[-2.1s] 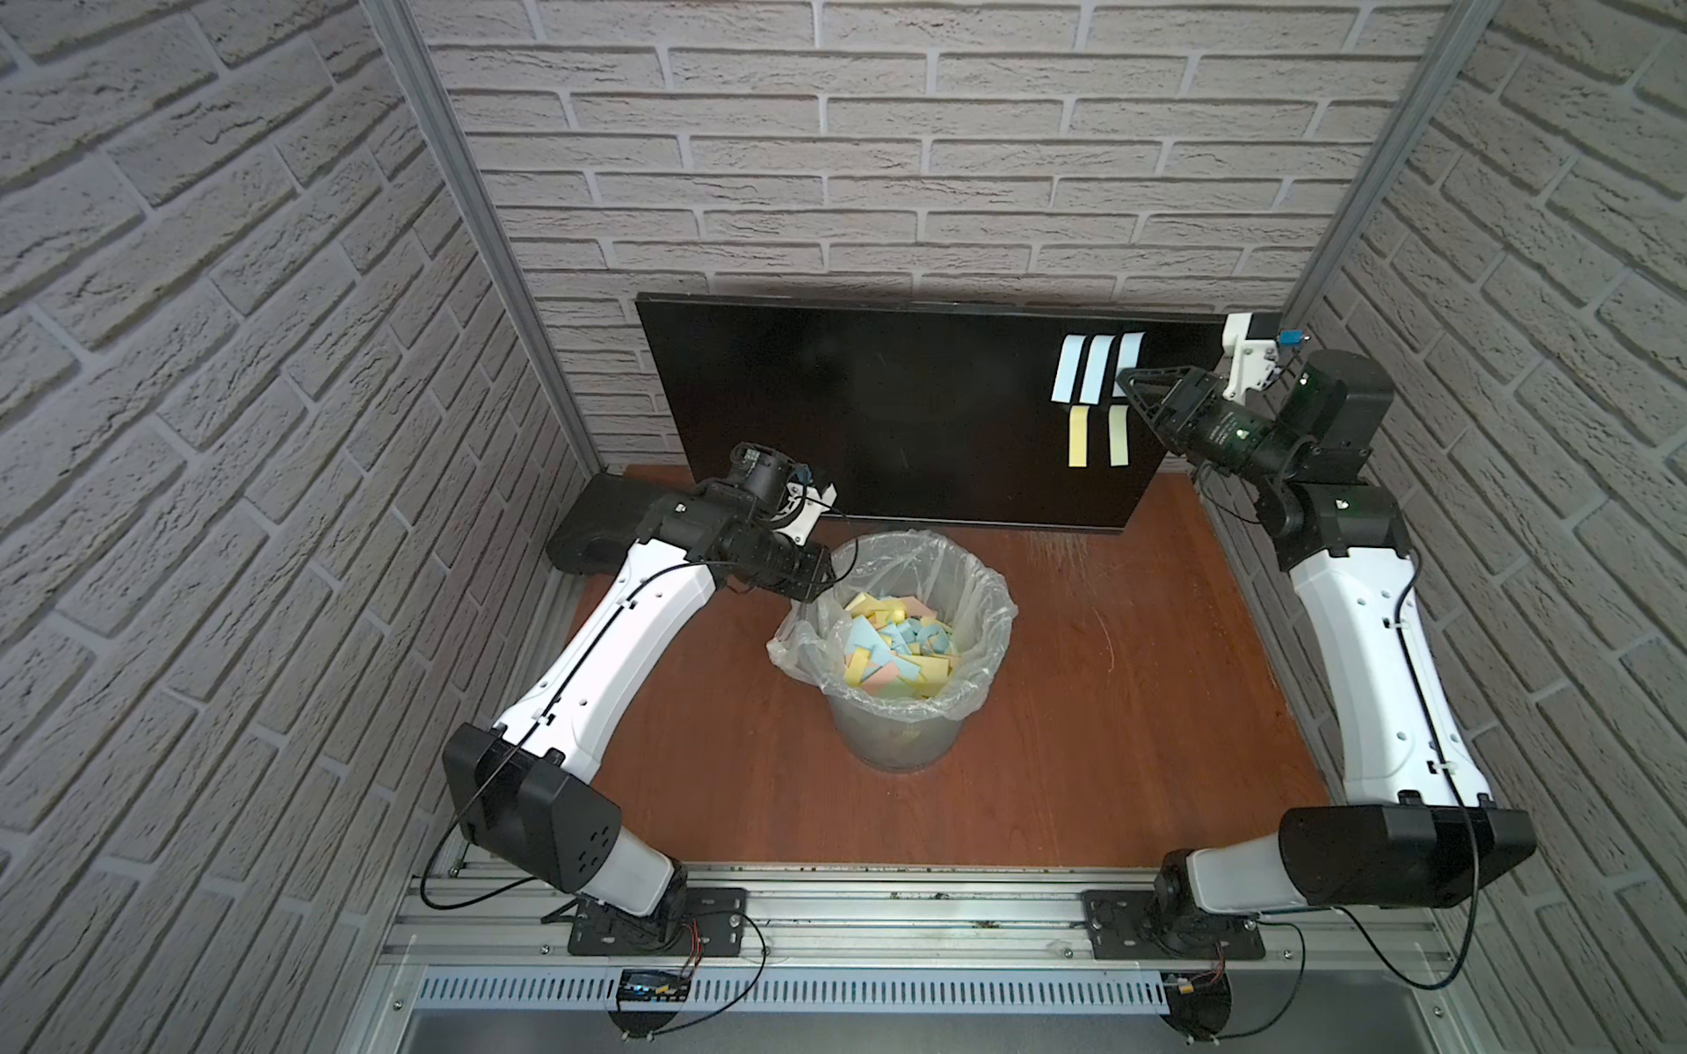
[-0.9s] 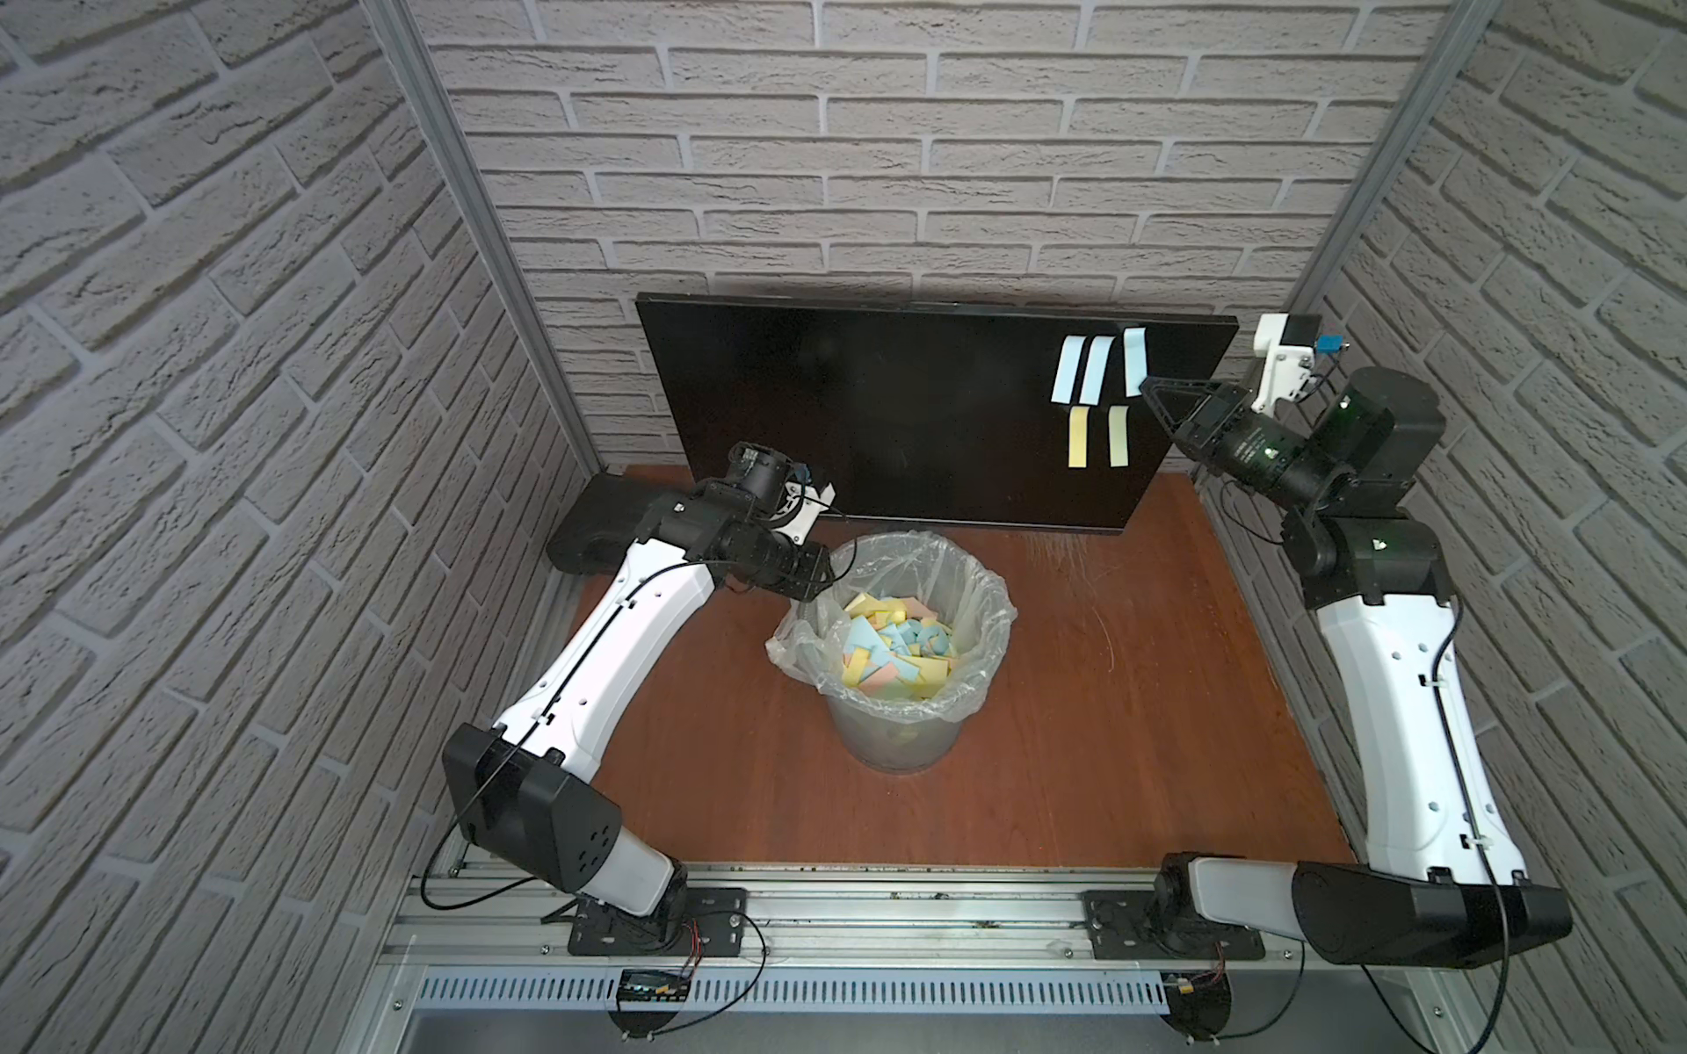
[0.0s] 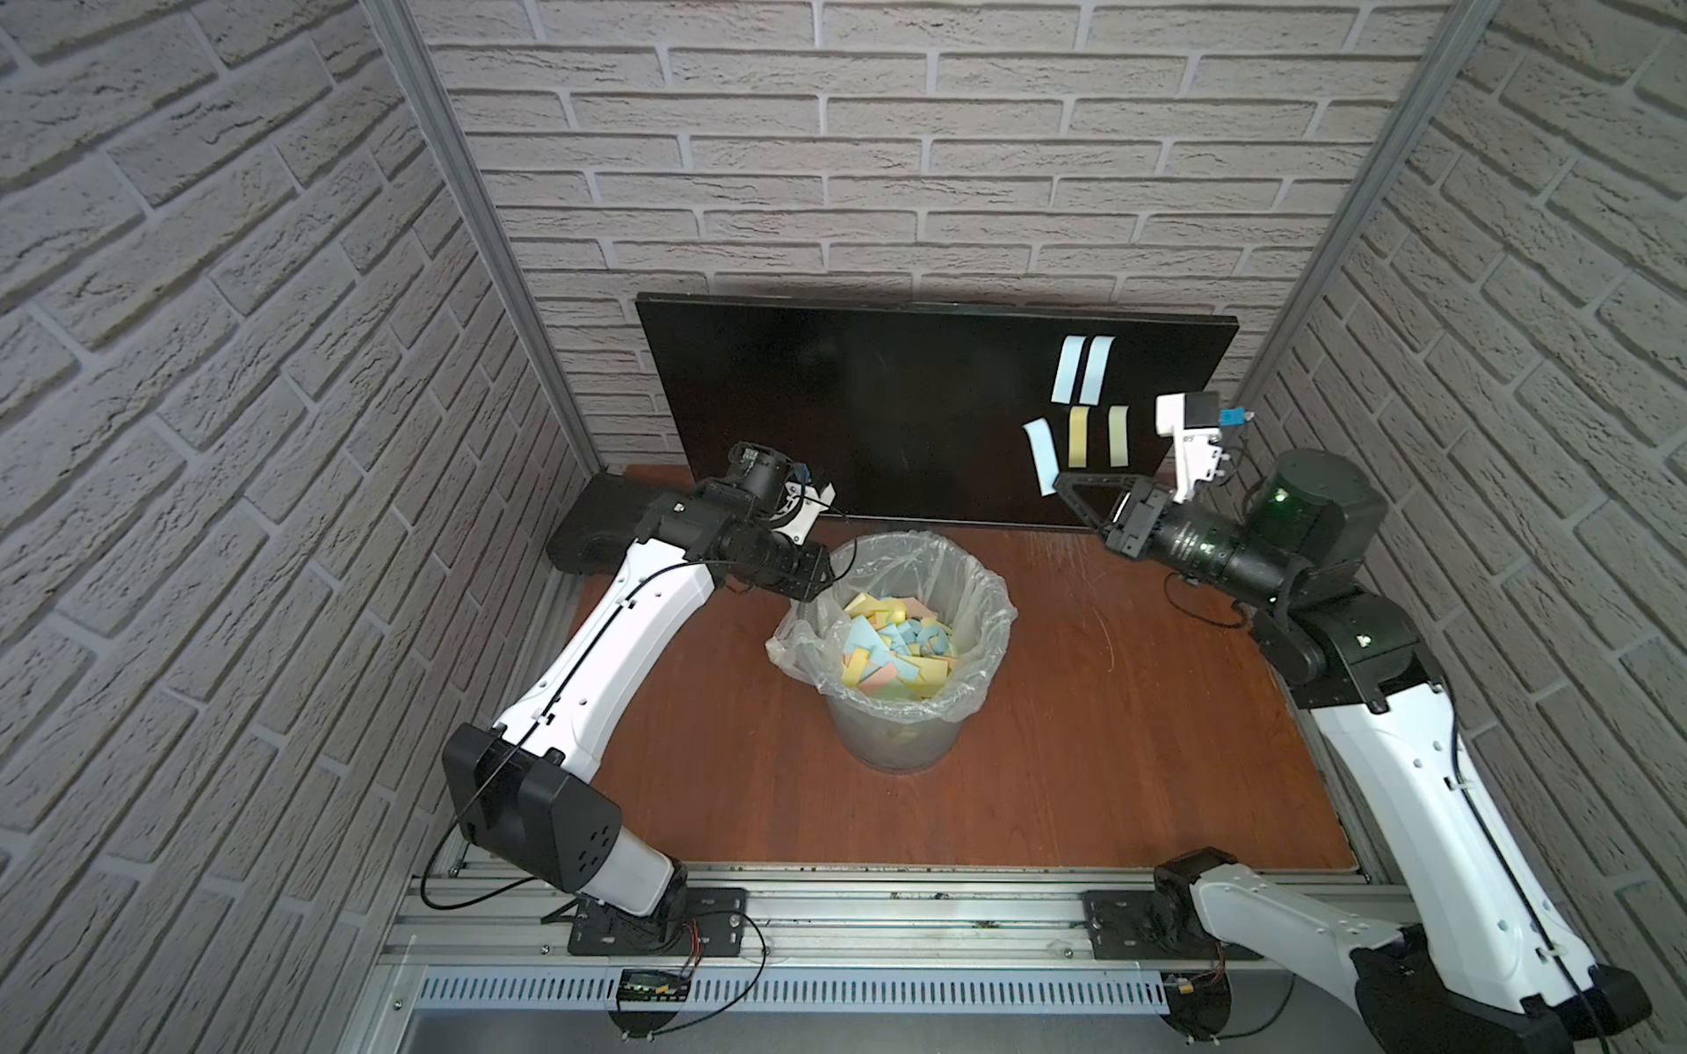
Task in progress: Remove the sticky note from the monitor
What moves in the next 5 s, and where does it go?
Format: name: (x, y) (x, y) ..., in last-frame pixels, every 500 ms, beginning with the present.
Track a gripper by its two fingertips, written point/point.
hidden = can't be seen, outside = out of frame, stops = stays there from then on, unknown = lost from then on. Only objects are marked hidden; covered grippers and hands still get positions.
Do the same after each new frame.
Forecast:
blue sticky note: (1041, 456) (899, 603) (894, 667) stops
right gripper: (1057, 480)/(1057, 487) (917, 617)/(920, 624) (902, 640)/(928, 677) (959, 578)/(984, 616) (1022, 501)/(1043, 538) (1094, 402)/(1108, 434) (1097, 382)/(1107, 408) (1097, 376)/(1103, 397) stops

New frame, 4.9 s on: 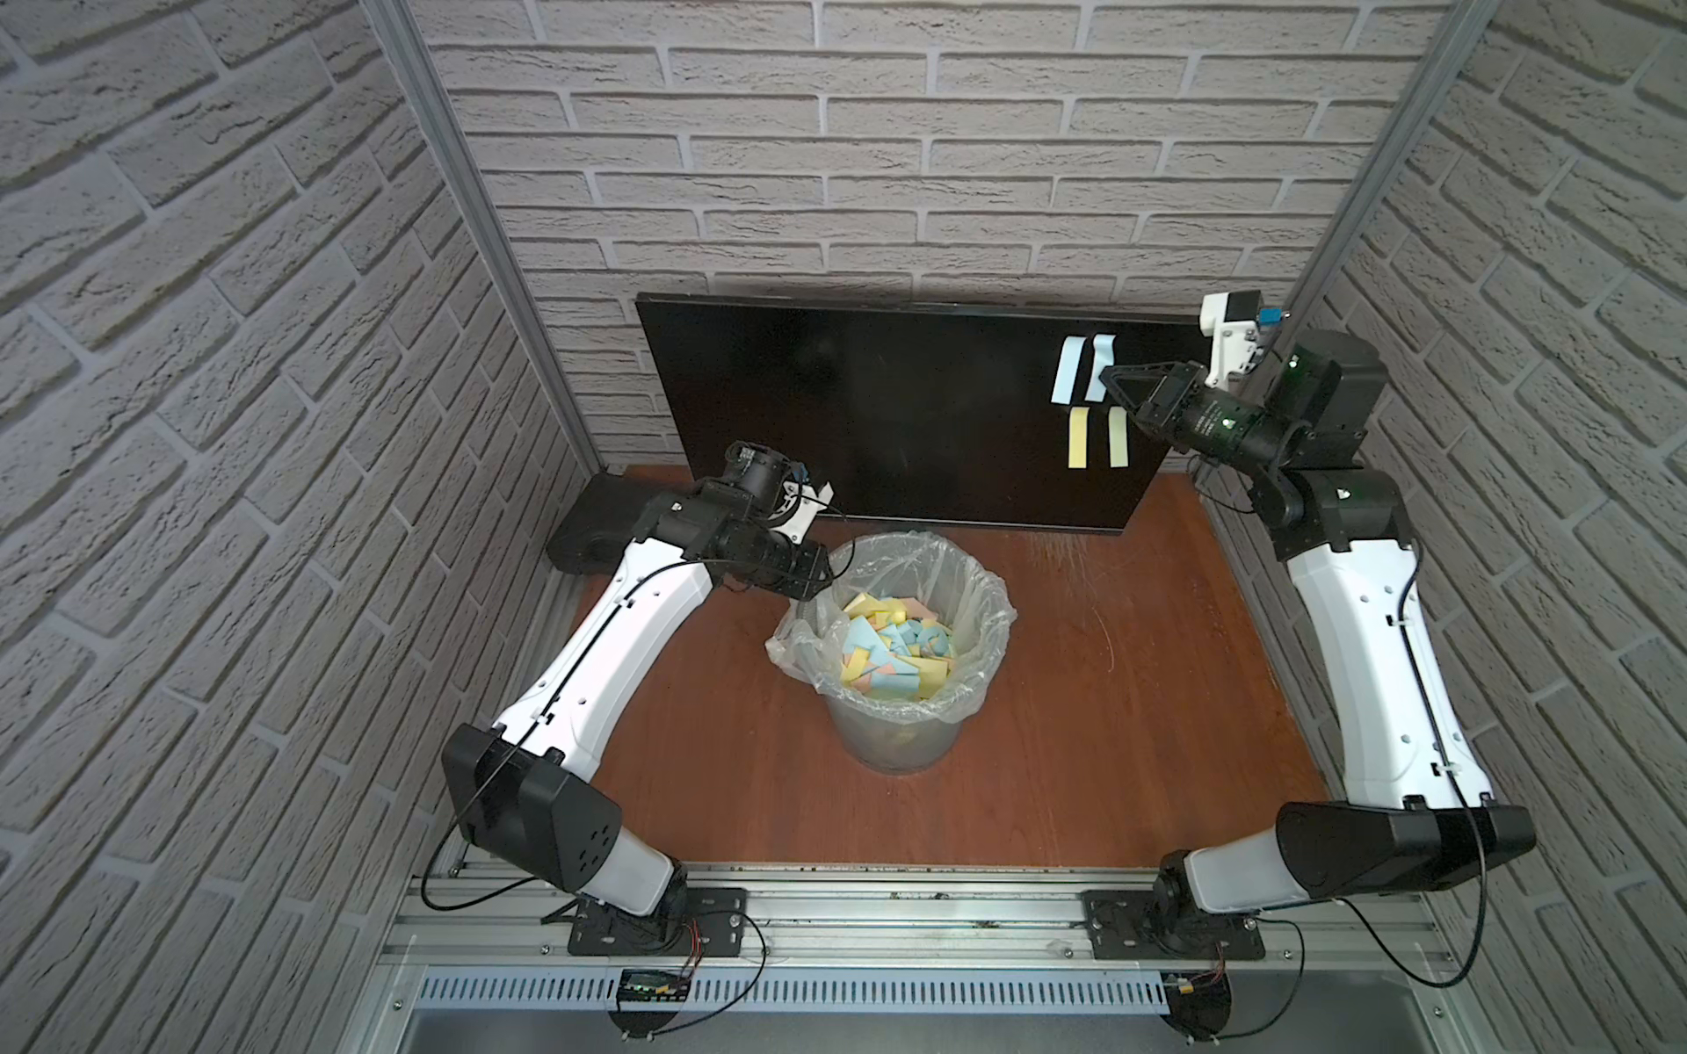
blue sticky note: (1099, 369) (1075, 407) (1018, 484) (926, 603) (896, 649) (890, 665) stops
right gripper: (1102, 374)/(1104, 382) (1076, 411)/(1079, 418) (1018, 486)/(1021, 493) (926, 597)/(935, 610) (898, 627)/(923, 655) (914, 587)/(941, 620) (1038, 484)/(1059, 517) (1069, 408)/(1087, 439) (1061, 390)/(1076, 415) (1055, 388)/(1064, 405) (1056, 391)/(1061, 402)

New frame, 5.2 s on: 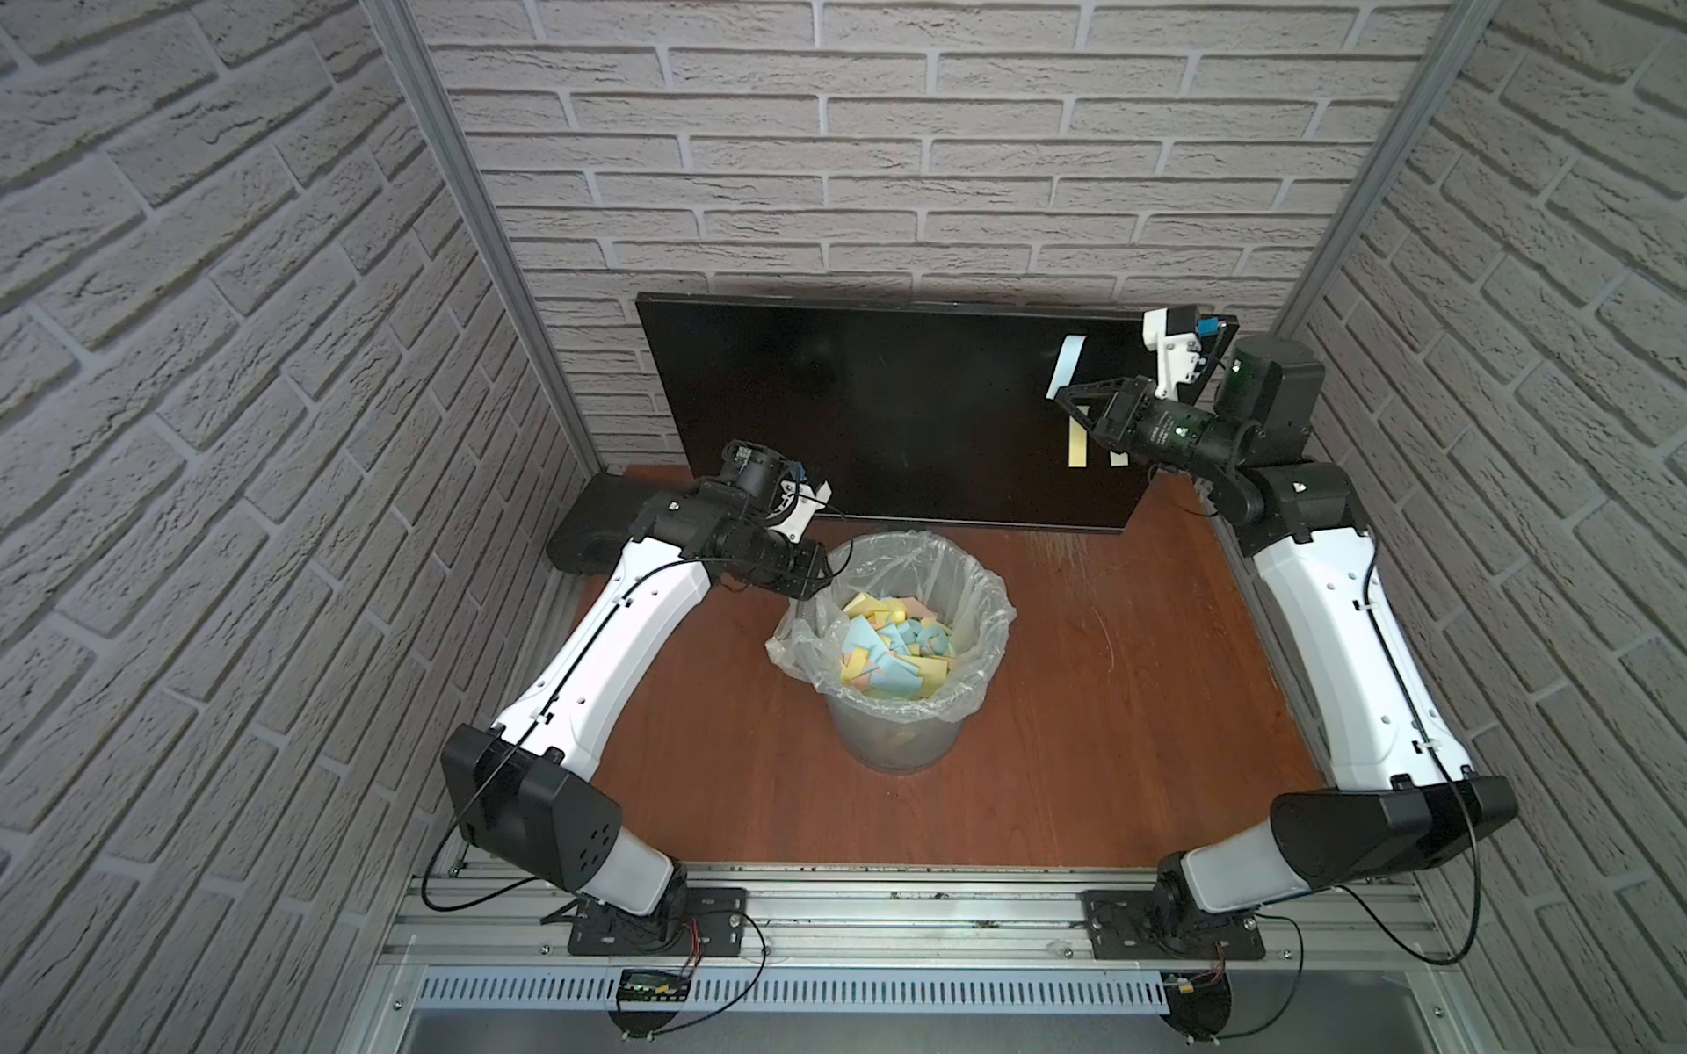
blue sticky note: (1065, 366) (1080, 368) (1021, 445) (919, 577) (897, 615) (895, 631) (894, 646) stops
right gripper: (1057, 393)/(1060, 401) (1068, 397)/(1071, 405) (1016, 472)/(1019, 480) (927, 597)/(930, 605) (905, 622)/(915, 637) (899, 622)/(919, 647) (894, 622)/(923, 656) (966, 554)/(993, 595) (1054, 526)/(1075, 561) (1113, 486)/(1130, 519) (1120, 451)/(1134, 482)

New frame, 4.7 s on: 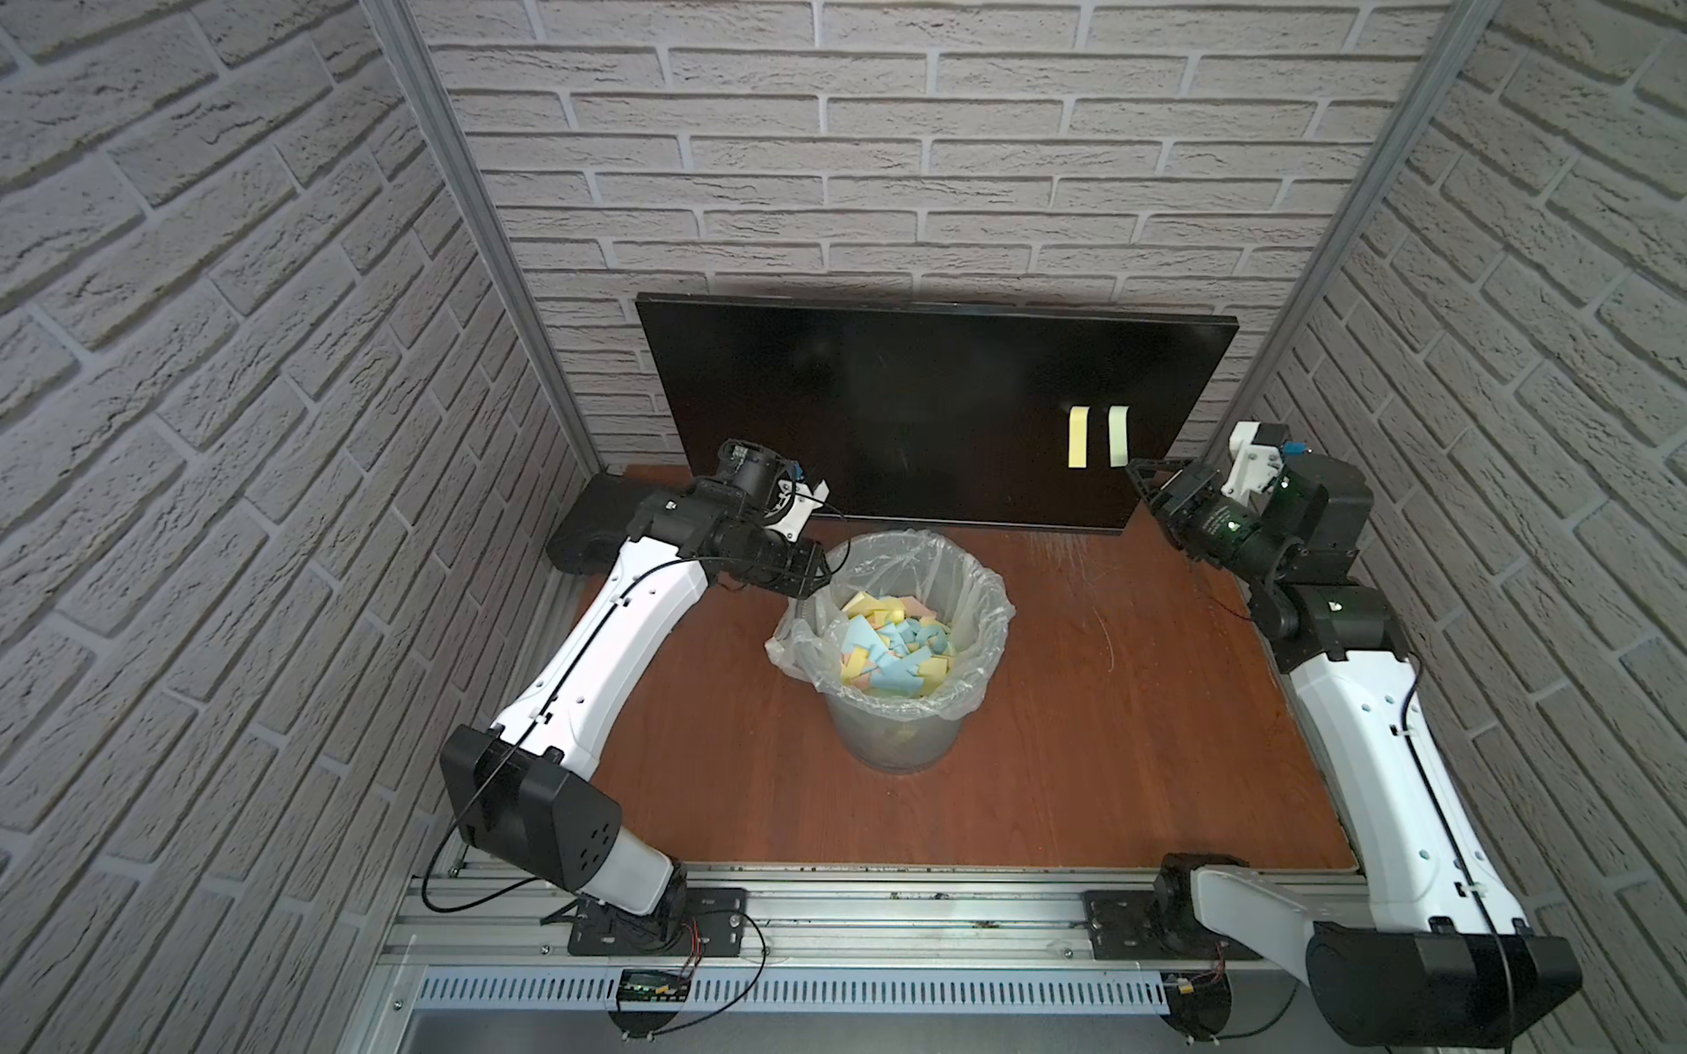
pale green sticky note: (1118, 435) (1118, 435) (1116, 433) (1116, 433) (1116, 435) (1106, 445) (1082, 469) (1059, 493) (1010, 542) (946, 607) (910, 650)
right gripper: (1128, 464)/(1144, 498) (1115, 443)/(1128, 472) (1117, 446)/(1125, 463) (1116, 444)/(1124, 461) (1114, 445)/(1122, 461) (1105, 461)/(1109, 469) (1085, 486)/(1089, 494) (1065, 512)/(1068, 519) (1015, 548)/(1022, 562) (944, 593)/(960, 616) (906, 608)/(930, 639)

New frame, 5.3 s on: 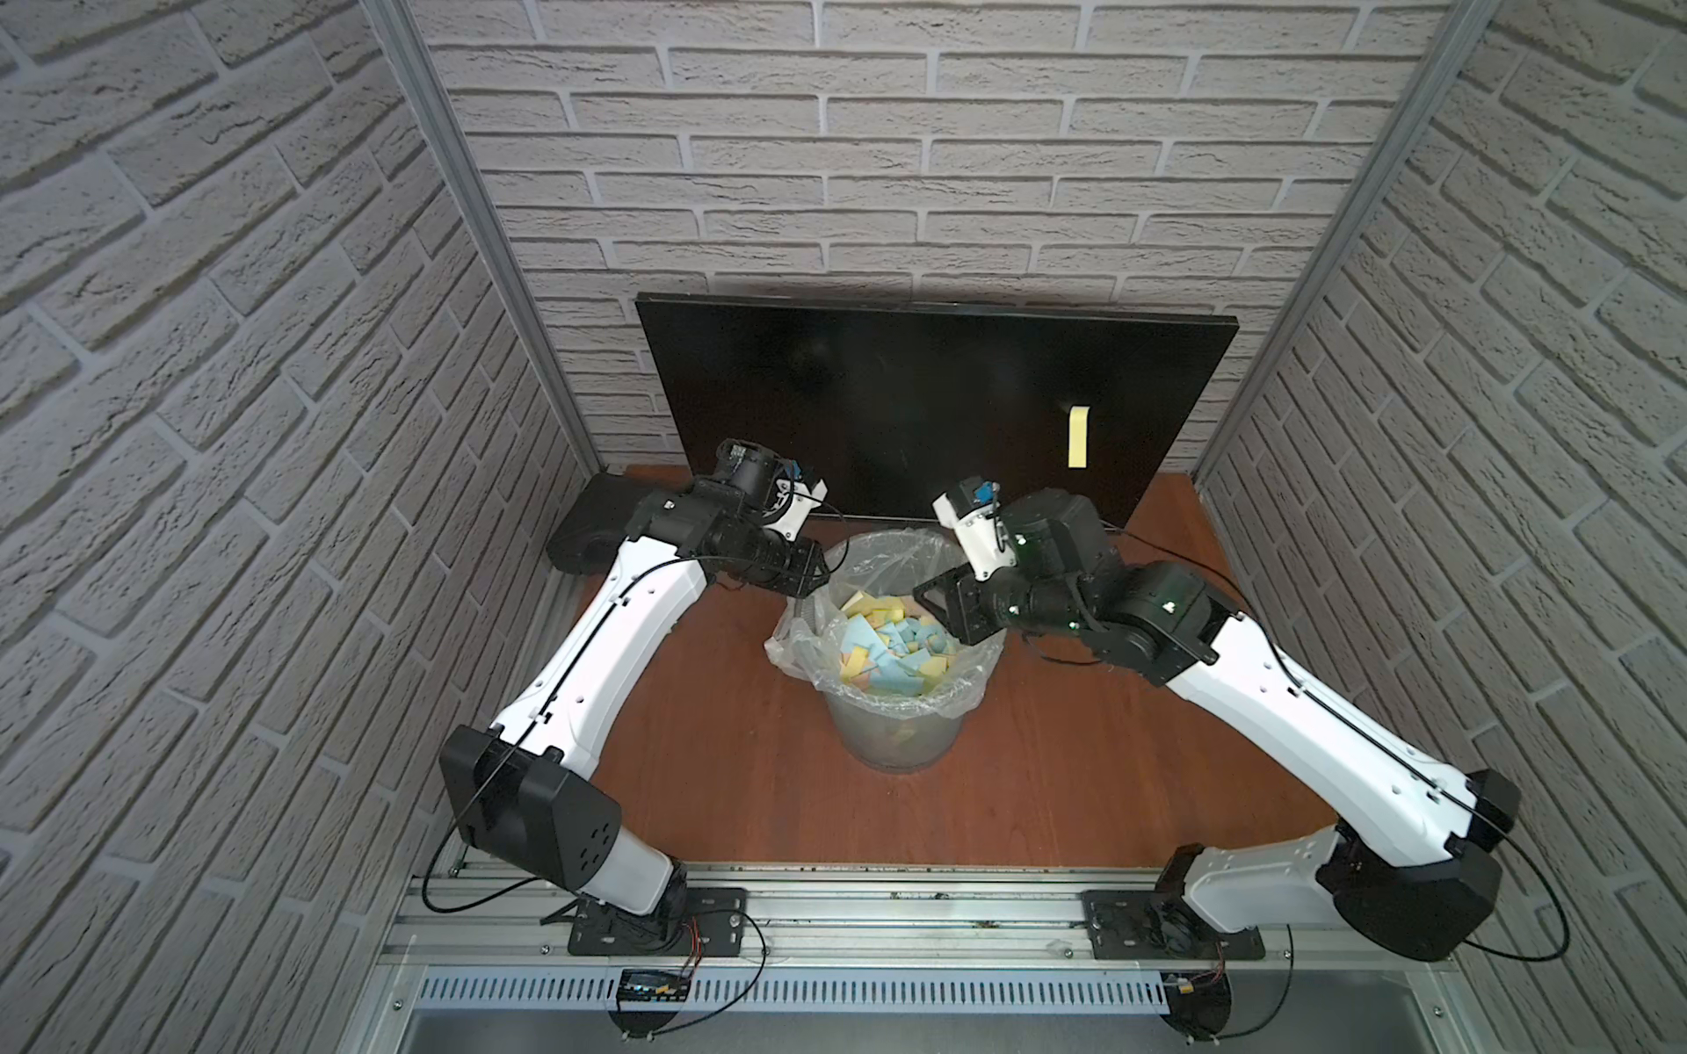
yellow sticky note: (1078, 435) (1078, 435) (1078, 435) (1078, 435) (1078, 435) (1079, 434) (1080, 432) (1077, 434) (1045, 458) (975, 521) (892, 598)
right gripper: (912, 590)/(941, 624) (1081, 524)/(1102, 561) (1083, 511)/(1102, 543) (1073, 464)/(1089, 495) (1068, 452)/(1080, 476) (1070, 449)/(1078, 466) (1075, 446)/(1078, 455) (1072, 451)/(1075, 458) (1045, 477)/(1047, 485) (981, 536)/(985, 545) (904, 608)/(909, 618)

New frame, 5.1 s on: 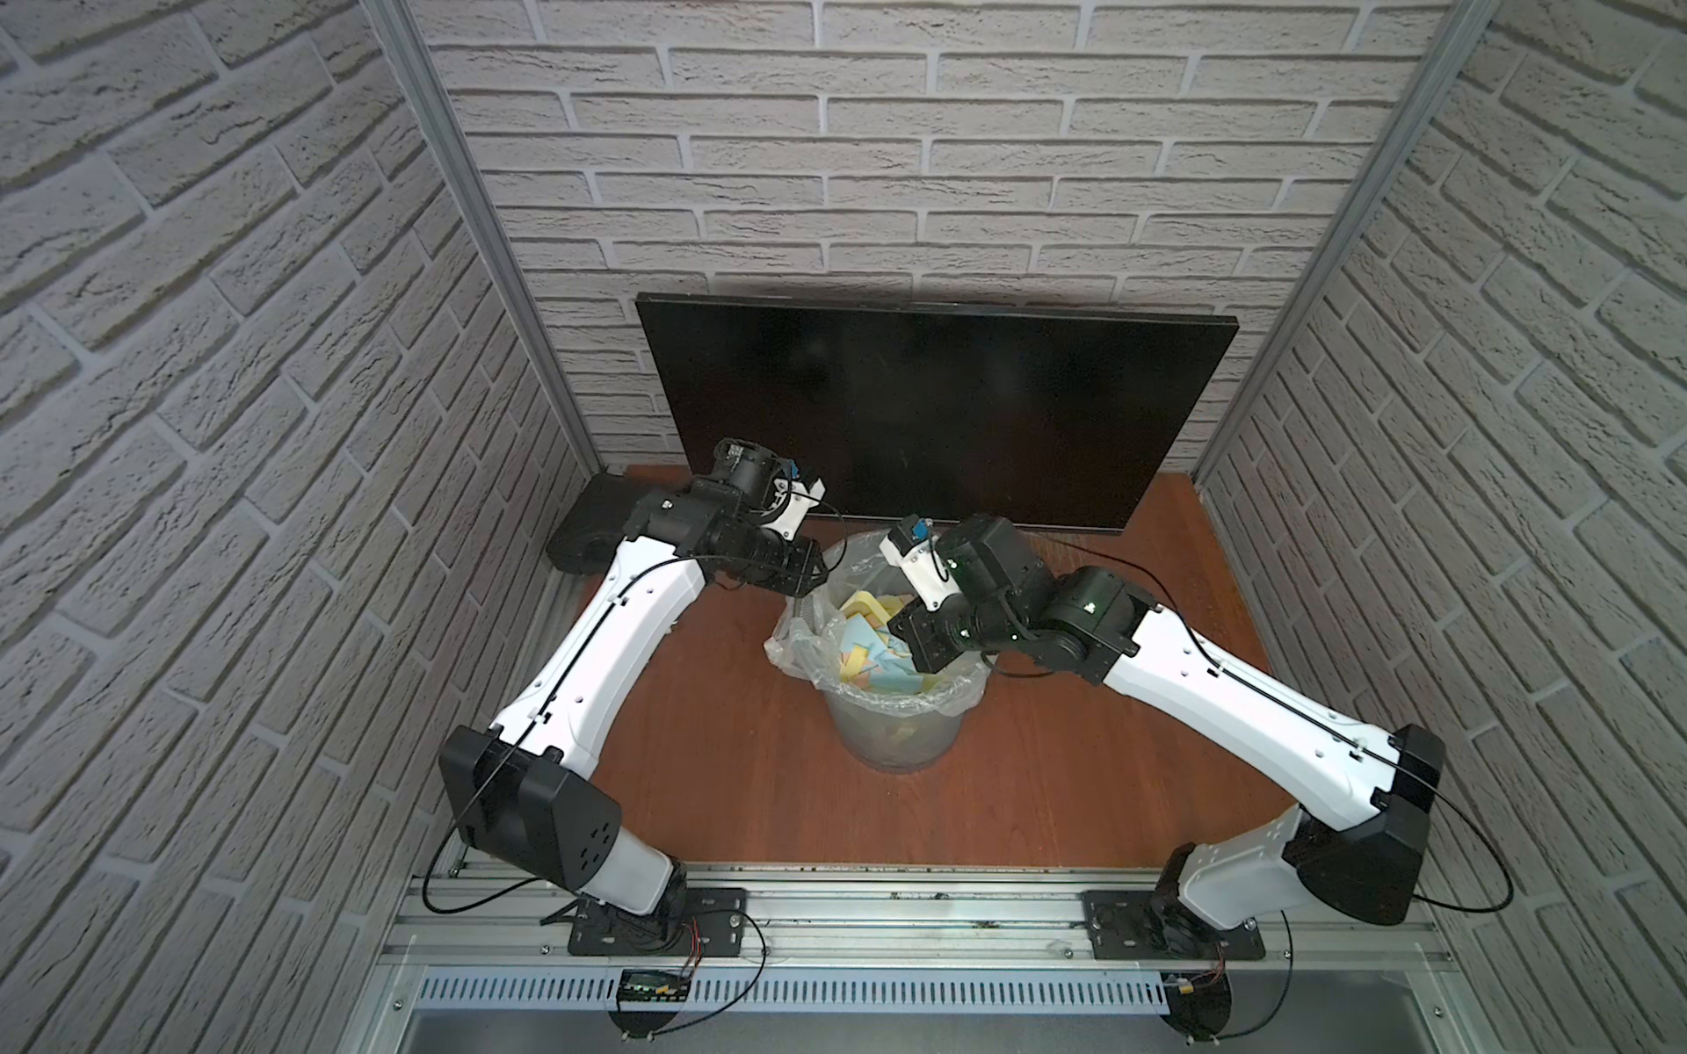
yellow sticky note: (875, 614) (917, 653) stops
left gripper: (817, 590)/(812, 596) (817, 590)/(812, 596) (817, 590)/(812, 596) (818, 589)/(811, 596) (826, 578)/(812, 594) (825, 557)/(809, 588) (770, 538)/(759, 579) (710, 553)/(701, 598) (724, 604)/(714, 644) (753, 629)/(743, 666) (759, 627)/(749, 664)
right gripper: (888, 622)/(894, 632) (896, 624)/(920, 664) (890, 625)/(917, 663) (873, 626)/(905, 660) (866, 620)/(900, 654) (871, 613)/(906, 649) (919, 595)/(950, 639) (1029, 592)/(1045, 649) (1108, 624)/(1105, 679) stops

